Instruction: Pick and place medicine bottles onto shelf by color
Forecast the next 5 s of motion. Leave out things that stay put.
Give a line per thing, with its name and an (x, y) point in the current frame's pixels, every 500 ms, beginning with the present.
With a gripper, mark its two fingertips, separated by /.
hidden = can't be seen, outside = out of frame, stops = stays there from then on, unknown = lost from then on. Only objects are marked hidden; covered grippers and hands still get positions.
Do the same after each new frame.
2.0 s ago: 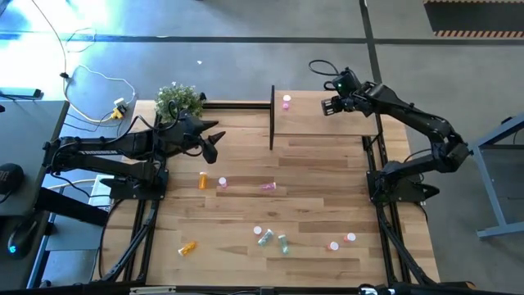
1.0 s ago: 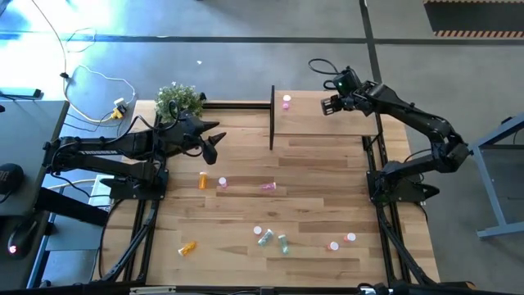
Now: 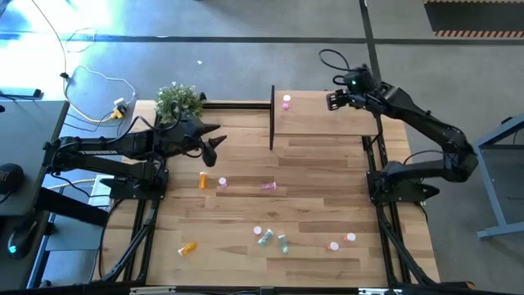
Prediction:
robot's left gripper: (221, 128)/(227, 137) (219, 149)/(223, 158) (207, 172)/(211, 181) (202, 188)/(205, 198) (202, 190)/(204, 200) (209, 187)/(212, 196) (215, 183)/(218, 191) (215, 183)/(218, 191) (218, 186)/(221, 194) stops
robot's right gripper: (335, 95)/(345, 92) (323, 109)/(331, 107) (310, 133)/(318, 131) (300, 166)/(308, 164) (311, 204)/(318, 201) (333, 226)/(337, 217) (340, 240)/(341, 228) (339, 249)/(337, 238) (335, 252)/(334, 240) stops

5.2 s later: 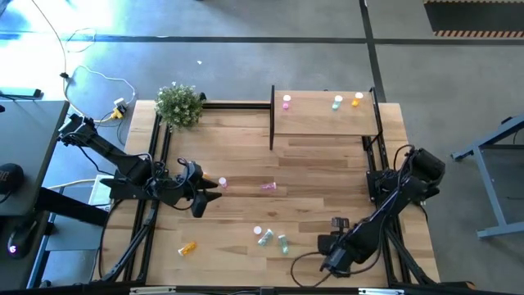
coral bottle with white cap: hidden (278, 212) hidden hidden hidden hidden hidden hidden hidden (312, 103) hidden
robot's left gripper: (219, 186)/(222, 195) (218, 189)/(221, 198) (220, 183)/(223, 192) (222, 165)/(227, 172) (222, 158)/(228, 165) (222, 154)/(228, 161) (222, 155)/(228, 161) (222, 154)/(228, 161) (222, 154)/(228, 161) (219, 161)/(225, 169) (212, 171)/(216, 181)
robot's right gripper: (331, 251)/(332, 245) (288, 222)/(290, 216) (278, 160)/(281, 155) (303, 106)/(306, 101) (314, 100)/(317, 96) (311, 107)/(314, 103) (311, 105)/(314, 101) (310, 105)/(314, 101) (310, 105)/(315, 98) (312, 96)/(320, 91) (308, 103)/(316, 98)

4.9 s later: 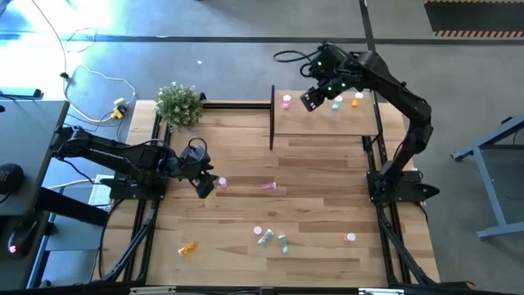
purple bottle with white cap: (223, 183) (223, 183) (223, 183) (223, 183) (223, 183) (229, 169) (244, 133) (259, 99) (273, 95) (282, 108) (289, 111)
robot's left gripper: (213, 169)/(218, 178) (212, 178)/(213, 189) (218, 174)/(220, 185) (222, 175)/(224, 186) (223, 179)/(225, 186) (226, 182)/(227, 187) (249, 147)/(250, 153) (256, 92)/(259, 98) (272, 93)/(275, 99) (280, 106)/(282, 112) (289, 109)/(290, 116)
robot's right gripper: (310, 100)/(318, 95) (303, 111)/(311, 105) (306, 111)/(313, 104) (306, 111)/(313, 104) (306, 111)/(313, 104) (306, 111)/(313, 104) (312, 98)/(321, 91) (325, 82)/(335, 76) (327, 80)/(337, 74) (299, 100)/(301, 92) (299, 109)/(299, 99)

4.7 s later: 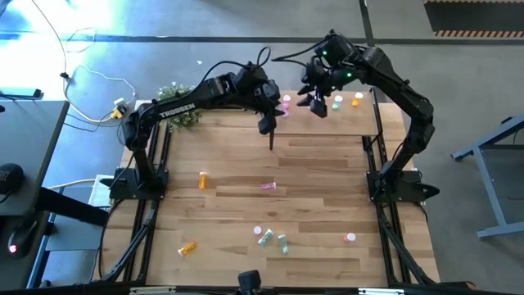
purple bottle with white cap: (283, 111) (293, 111) (297, 105) (297, 105) (297, 104) (299, 99) (305, 98) (313, 99) (308, 104) (299, 110) (291, 117)
robot's left gripper: (282, 108)/(283, 114) (293, 108)/(293, 114) (298, 103)/(299, 110) (298, 103)/(299, 110) (297, 101)/(298, 108) (293, 91)/(296, 106) (284, 84)/(288, 100) (282, 83)/(286, 98) (273, 74)/(279, 88) (267, 66)/(273, 79) (267, 65)/(272, 79)
robot's right gripper: (298, 106)/(299, 96) (300, 112)/(300, 102) (300, 112)/(299, 105) (300, 111)/(299, 106) (300, 110)/(299, 106) (301, 107)/(301, 103) (313, 103)/(313, 99) (315, 110)/(316, 106) (307, 114)/(309, 110) (302, 120)/(304, 117) (289, 121)/(292, 118)

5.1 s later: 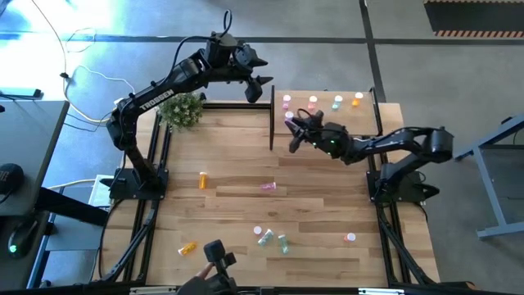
robot's left gripper: (267, 65)/(272, 78) (267, 65)/(272, 79) (267, 65)/(272, 79) (267, 64)/(272, 79) (267, 64)/(272, 79) (267, 64)/(272, 79) (262, 73)/(265, 87) (255, 119)/(257, 132) (257, 173)/(257, 187) (254, 201)/(254, 216) (253, 215)/(252, 230)
robot's right gripper: (285, 121)/(288, 118) (285, 120)/(288, 117) (285, 121)/(288, 118) (283, 119)/(286, 116) (283, 121)/(287, 117) (286, 122)/(292, 118) (295, 129)/(299, 125) (312, 137)/(315, 131) (320, 144)/(323, 138) stops

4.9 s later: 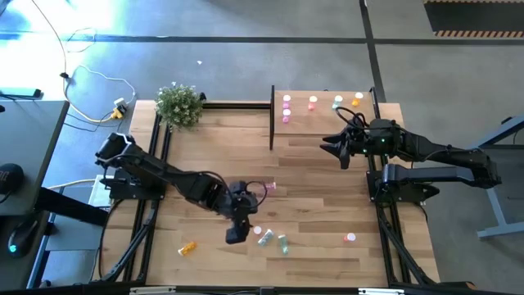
coral bottle with white cap: (258, 231) (258, 231) (258, 231) (258, 231) (258, 231) (257, 230) (259, 229) (272, 218) (291, 192) (301, 171) (303, 164)
robot's left gripper: (252, 211)/(252, 227) (252, 223)/(252, 238) (251, 222)/(251, 236) (256, 225)/(257, 239) (260, 222)/(261, 235) (260, 224)/(261, 234) (261, 226)/(261, 232) (275, 216)/(276, 222) (296, 189)/(297, 195) (307, 168)/(307, 174) (305, 164)/(305, 170)
robot's right gripper: (320, 145)/(322, 140) (320, 145)/(322, 140) (320, 145)/(323, 140) (318, 146)/(321, 141) (317, 146)/(320, 141) (317, 146)/(320, 141) (317, 147)/(320, 141) (317, 158)/(317, 152) (317, 165)/(316, 156) (315, 178)/(312, 169) (310, 174)/(307, 165)

